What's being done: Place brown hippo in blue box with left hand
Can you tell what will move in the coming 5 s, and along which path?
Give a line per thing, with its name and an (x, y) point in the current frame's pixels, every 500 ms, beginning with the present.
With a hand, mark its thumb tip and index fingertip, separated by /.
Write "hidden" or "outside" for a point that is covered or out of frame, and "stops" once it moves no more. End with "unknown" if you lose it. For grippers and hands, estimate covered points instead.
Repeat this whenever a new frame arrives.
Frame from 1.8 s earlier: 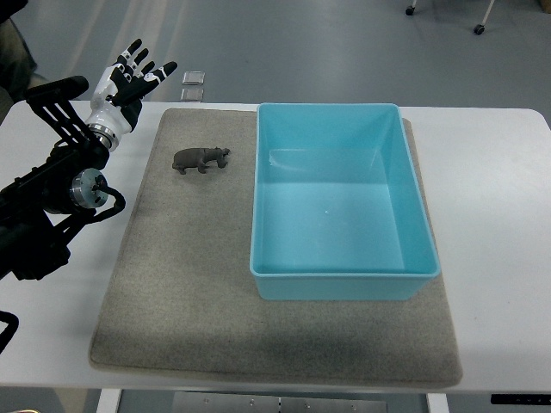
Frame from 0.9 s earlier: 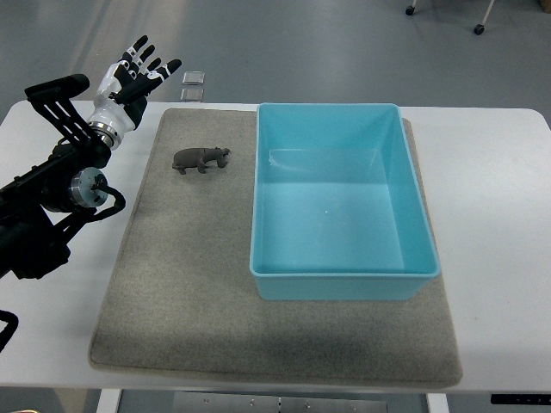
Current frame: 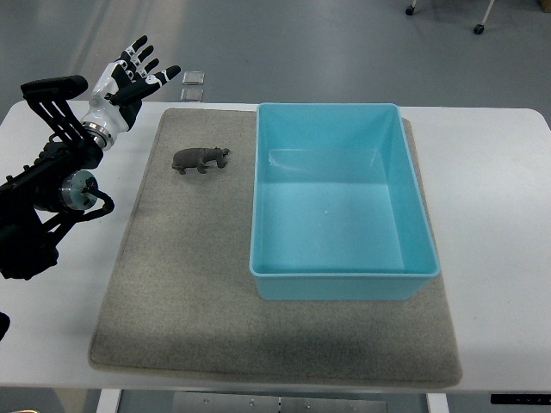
brown toy hippo: (201, 158) (201, 158) (201, 158) (201, 158) (201, 158) (201, 158) (201, 157) (202, 155) (215, 141) (235, 119) (255, 97)
left black and white robot hand: (179, 68)/(146, 37) (182, 81)/(151, 47) (205, 117)/(186, 57) (200, 151)/(203, 83) (198, 167)/(212, 103) (196, 166)/(211, 110) (199, 169)/(214, 124) (202, 166)/(215, 139) (214, 150)/(226, 130) (233, 128)/(247, 107) (252, 107)/(267, 84)

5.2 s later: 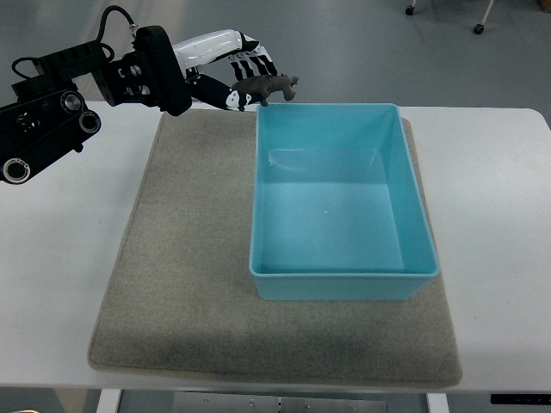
brown toy hippo: (263, 88) (332, 163) (335, 200) (335, 204) (332, 217) stops
left black and white robot hand: (260, 98)/(275, 75) (325, 172)/(346, 155) (331, 207)/(350, 193) (331, 212)/(350, 198) (326, 222)/(364, 187) (329, 159)/(360, 91) (286, 78)/(273, 1) (227, 54)/(185, 5) (189, 55)/(141, 18) (175, 61)/(127, 30) (176, 70)/(131, 42)

